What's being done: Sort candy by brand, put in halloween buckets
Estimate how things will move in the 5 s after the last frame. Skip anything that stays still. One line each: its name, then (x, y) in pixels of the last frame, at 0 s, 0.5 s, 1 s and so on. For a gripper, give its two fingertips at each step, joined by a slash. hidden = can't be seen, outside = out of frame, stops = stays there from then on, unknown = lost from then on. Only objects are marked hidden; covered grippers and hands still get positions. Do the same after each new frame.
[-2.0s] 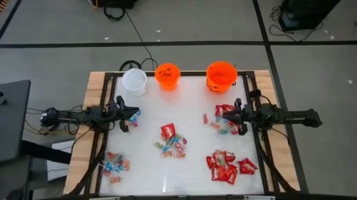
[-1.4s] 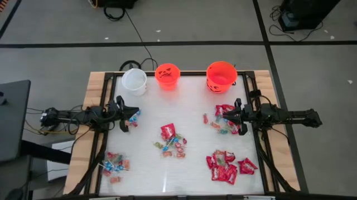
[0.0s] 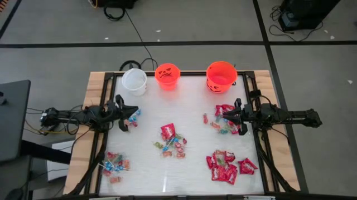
robot's left gripper: (138, 108)/(139, 109) (138, 107)/(139, 109) (139, 108)/(140, 109) (139, 104)/(140, 105) (141, 97)/(143, 100) (148, 99)/(149, 101) (150, 100)/(152, 103) (154, 100)/(155, 103) (158, 102)/(159, 105) stops
robot's right gripper: (223, 117)/(222, 114) (223, 116)/(222, 114) (226, 109)/(225, 106) (223, 101)/(223, 99) (212, 99)/(214, 96) (212, 100)/(214, 97) (218, 110)/(221, 107) (216, 110)/(219, 107) (224, 110)/(227, 108) stops

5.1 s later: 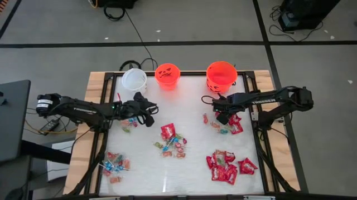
red candy packet: hidden hidden (205, 97) hidden hidden hidden (218, 82) stops
red candy packet: (220, 113) (217, 115) (215, 117) (214, 118) (214, 118) (214, 118) (214, 118) (213, 118) (207, 116) (192, 111) (185, 113)
small pink wrapped candy: (205, 118) (205, 119) (204, 119) (204, 119) (204, 119) (204, 119) (204, 119) (203, 119) (201, 119) (197, 119) hidden
robot's left gripper: (157, 105)/(158, 108) (159, 106)/(160, 109) (162, 102)/(163, 104) (160, 104)/(161, 107) (157, 106)/(159, 109) (157, 105)/(158, 108) (158, 104)/(159, 107) (159, 102)/(161, 104) (161, 102)/(163, 104) (164, 104)/(165, 107) (170, 109)/(172, 114)
robot's right gripper: (227, 113)/(230, 109) (223, 113)/(224, 112) (209, 107)/(209, 107) (215, 78)/(216, 78) (221, 76)/(223, 74) (215, 90)/(219, 85) (217, 114)/(220, 110) (214, 121)/(216, 118) (205, 117)/(205, 117) (193, 111)/(193, 111) (186, 115)/(186, 115)

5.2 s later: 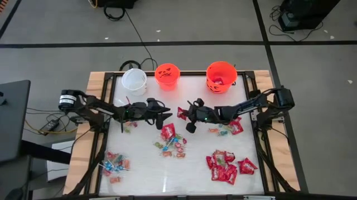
red candy packet: (182, 113) (180, 115) (180, 116) (180, 116) (178, 116) (178, 121) (181, 122) (189, 117) (206, 96) (219, 77) hidden
robot's left gripper: (171, 110)/(173, 114) (174, 111)/(176, 115) (176, 113)/(178, 118) (176, 114)/(177, 117) (176, 116)/(176, 117) (177, 122)/(177, 122) (177, 123)/(177, 123) (176, 120)/(176, 123) (163, 110)/(164, 113) (148, 104)/(150, 106) (156, 113)/(157, 117)
robot's right gripper: (183, 113)/(183, 113) (181, 112)/(181, 112) (180, 115)/(180, 115) (180, 116)/(180, 116) (182, 111)/(184, 108) (180, 127)/(180, 120) (179, 124)/(179, 123) (187, 119)/(187, 119) (207, 91)/(207, 91) (223, 75)/(226, 73) (209, 85)/(213, 81)

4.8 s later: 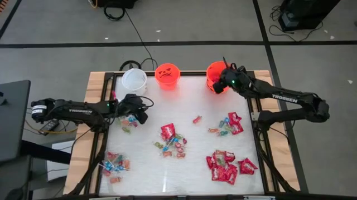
red candy packet: (168, 131) (168, 131) (168, 131) (169, 130) (174, 125) (177, 124) (176, 128) (177, 126) (178, 124) (187, 109) (198, 96)
robot's left gripper: (147, 105)/(149, 108) (162, 120)/(162, 124) (164, 125)/(163, 128) (164, 126)/(164, 129) (171, 123)/(171, 123) (175, 123)/(175, 123) (177, 124)/(177, 124) (179, 122)/(179, 122) (180, 119)/(180, 120) (179, 111)/(179, 113) (178, 112)/(179, 115)
robot's right gripper: (218, 76)/(223, 73) (204, 99)/(207, 94) (200, 112)/(203, 107) (200, 116)/(203, 111) (194, 120)/(197, 116) (185, 124)/(186, 118) (181, 127)/(181, 121) (182, 125)/(182, 119) (182, 124)/(182, 120) (188, 111)/(188, 111) (216, 77)/(216, 77)

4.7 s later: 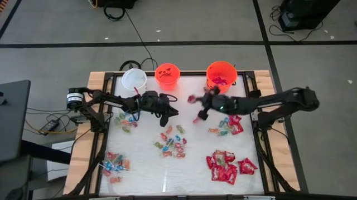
red candy packet: (192, 99) (201, 93) (210, 86) (219, 80) (219, 80) (219, 80) hidden hidden (219, 80) stops
red candy packet: (234, 118) (234, 118) (234, 118) (234, 118) (234, 118) (234, 118) (209, 111) (190, 106) (185, 104) (185, 104) hidden
robot's left gripper: (178, 111)/(179, 113) (178, 112)/(179, 114) (178, 114)/(179, 117) (179, 122)/(179, 125) (179, 122)/(179, 125) (178, 122)/(178, 125) (179, 121)/(179, 124) (179, 121)/(179, 123) (174, 115)/(175, 118) (170, 112)/(171, 115) (169, 113)/(169, 116)
robot's right gripper: (197, 97)/(197, 97) (222, 73)/(222, 73) (215, 81)/(218, 79) (223, 113)/(226, 111) (236, 116)/(240, 114) (234, 117)/(236, 116) (219, 111)/(219, 111) (215, 89)/(215, 89) (185, 103)/(187, 99) (181, 107)/(183, 103) (181, 105)/(182, 104)

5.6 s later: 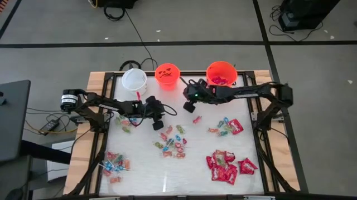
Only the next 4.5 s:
red candy packet: (236, 127) (236, 127) (236, 127) (236, 127) (236, 127) hidden hidden (218, 120) (215, 100) (217, 72)
robot's left gripper: (164, 112)/(165, 114) (166, 110)/(167, 112) (170, 109)/(171, 112) (174, 117)/(175, 120) (179, 120)/(179, 123) stops
robot's right gripper: (187, 94)/(188, 93) (216, 71)/(217, 71) (223, 73)/(226, 71) (215, 99)/(218, 96) (234, 125)/(237, 121) (236, 131)/(239, 126) (232, 131)/(237, 127) (230, 129)/(231, 129) (219, 101)/(219, 101) (218, 77)/(219, 77)

